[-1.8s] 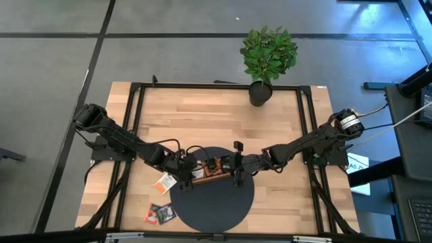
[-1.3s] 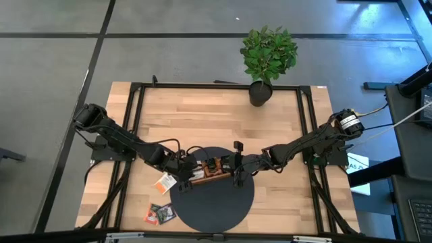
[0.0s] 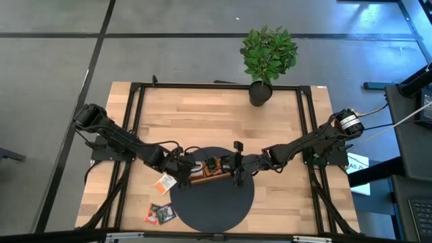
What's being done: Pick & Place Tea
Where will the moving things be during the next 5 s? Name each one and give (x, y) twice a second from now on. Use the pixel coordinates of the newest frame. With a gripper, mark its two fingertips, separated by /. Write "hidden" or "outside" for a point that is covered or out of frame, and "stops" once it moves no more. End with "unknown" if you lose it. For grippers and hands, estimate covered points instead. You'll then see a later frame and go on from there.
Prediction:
robot's left gripper: (193, 170)/(193, 172) (181, 167)/(182, 171) (169, 171)/(170, 174) (170, 171)/(171, 174) (169, 171)/(170, 177) (166, 162)/(169, 169) (166, 167)/(168, 172) (166, 168)/(168, 173) (167, 170)/(169, 174) (167, 176)/(168, 180) (169, 176)/(170, 181)

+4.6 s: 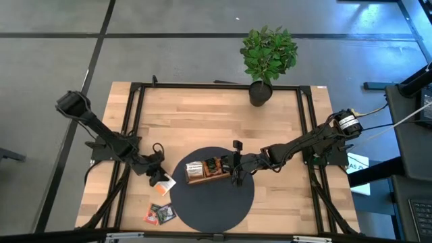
white and orange tea packet: (165, 184) (164, 186) (163, 188) (163, 190) (166, 194) (180, 183) (186, 178) (192, 174) (195, 171) stops
robot's left gripper: (167, 176)/(169, 181) (170, 176)/(170, 181) (170, 178)/(170, 183) (166, 180)/(166, 183) (167, 185)/(167, 185) (181, 173)/(181, 173) (193, 167)/(193, 167) (191, 171)/(191, 171) (191, 169)/(191, 170) (192, 175)/(192, 175) (191, 170)/(191, 170)

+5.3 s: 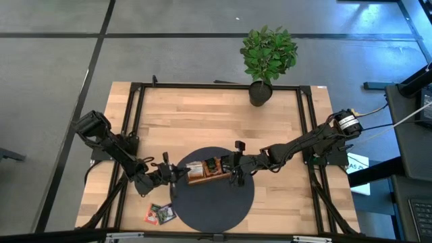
robot's left gripper: (191, 170)/(191, 170) (191, 169)/(191, 170) (191, 166)/(192, 169) (207, 170)/(206, 173) (207, 169)/(207, 172) (204, 170)/(204, 173) (204, 170)/(204, 173) (207, 167)/(207, 170) (203, 167)/(203, 170) (202, 165)/(202, 167) (201, 168)/(201, 171)

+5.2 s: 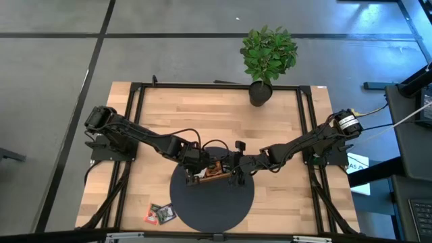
robot's left gripper: (201, 168)/(201, 171) (201, 169)/(201, 169) (202, 168)/(202, 168) (198, 167)/(198, 167) (200, 168)/(200, 168) (200, 161)/(201, 167) (188, 177)/(190, 183) (169, 203)/(171, 209) (161, 206)/(163, 211) stops

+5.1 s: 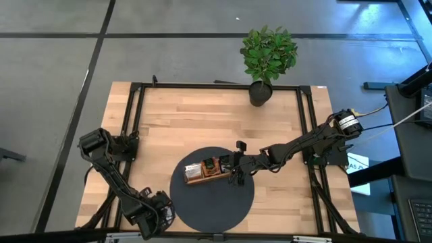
dark tea packet: (165, 213) (165, 212) (163, 205) (161, 199) (159, 197) (160, 198) (160, 198) (160, 197) (161, 197) stops
robot's left gripper: (160, 207)/(163, 213) (160, 210)/(161, 211) (161, 206)/(161, 206) (153, 188)/(153, 188) (154, 187)/(154, 187) (153, 192)/(154, 193) (152, 192)/(157, 197) (151, 193)/(157, 197) (152, 193)/(155, 196) (153, 194)/(155, 196) (156, 194)/(156, 194)
robot's right gripper: (223, 167)/(224, 161) (223, 167)/(224, 161) (223, 167)/(224, 161) (223, 167)/(224, 161) (223, 167)/(224, 161) (223, 167)/(224, 161) (223, 167)/(224, 161) (223, 167)/(224, 161) (223, 167)/(224, 161) (222, 168)/(223, 162) (216, 190)/(213, 184)

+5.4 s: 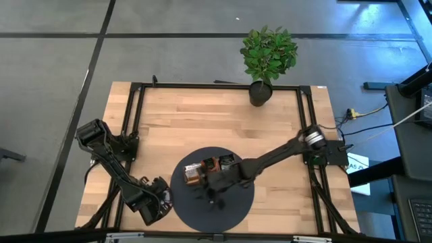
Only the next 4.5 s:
dark tea packet: (165, 198) (171, 202) (172, 202) (173, 203) (173, 204) (187, 194) (210, 176) (233, 159) (238, 149) (238, 144)
robot's left gripper: (161, 195)/(161, 195) (168, 200)/(168, 200) (169, 202)/(169, 202) (171, 205)/(171, 205) (172, 206)/(172, 206) (176, 195)/(176, 195) (184, 175)/(184, 175) (196, 165)/(197, 166) (223, 146)/(224, 147) (232, 143)/(232, 143)
robot's right gripper: (197, 198)/(194, 192) (184, 215)/(181, 210) (180, 213)/(177, 208) (180, 209)/(177, 205) (179, 206)/(178, 205) (180, 204)/(180, 203) (214, 172)/(214, 171) (242, 162)/(242, 161) (241, 152)/(241, 152) (240, 145)/(240, 144)

